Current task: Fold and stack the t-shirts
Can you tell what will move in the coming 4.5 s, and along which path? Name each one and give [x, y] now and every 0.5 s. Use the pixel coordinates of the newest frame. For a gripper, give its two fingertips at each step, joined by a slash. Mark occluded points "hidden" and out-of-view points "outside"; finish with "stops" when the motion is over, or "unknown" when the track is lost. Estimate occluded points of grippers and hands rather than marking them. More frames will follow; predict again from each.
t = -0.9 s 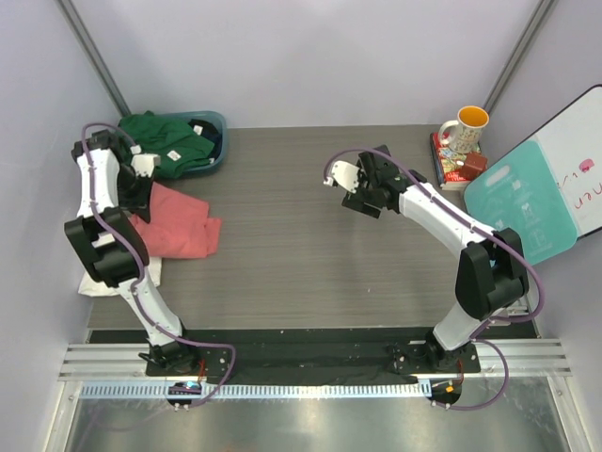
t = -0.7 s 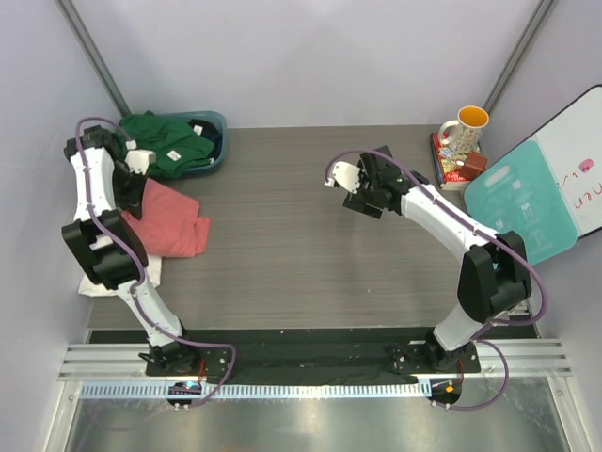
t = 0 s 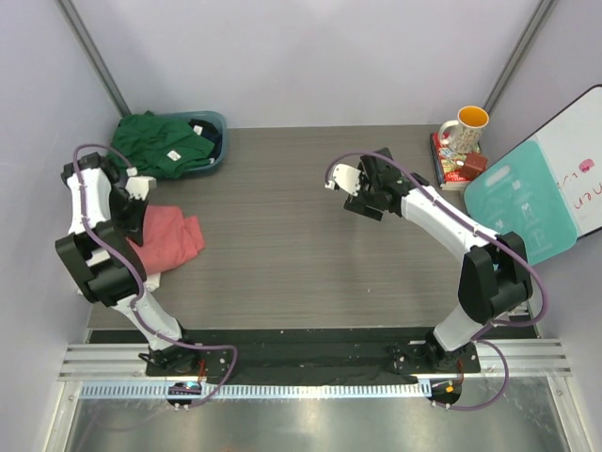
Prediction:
folded red t-shirt: [153, 239] [146, 245] [136, 250] [132, 252] [130, 254] stops
robot's left gripper: [140, 243]/[141, 243] [127, 248]/[128, 248] [106, 246]/[107, 246] [97, 251]/[99, 252] [74, 251]/[99, 260] [66, 221]/[99, 235] [115, 248]/[115, 248] [110, 250]/[110, 250] [93, 196]/[128, 208] [223, 169]/[247, 186]
robot's right gripper: [371, 209]/[380, 183] [372, 210]/[381, 185] [372, 210]/[381, 185] [372, 210]/[381, 185] [371, 211]/[380, 186] [371, 210]/[380, 186] [372, 211]/[380, 187] [372, 211]/[380, 187] [373, 213]/[382, 188] [373, 205]/[394, 178]

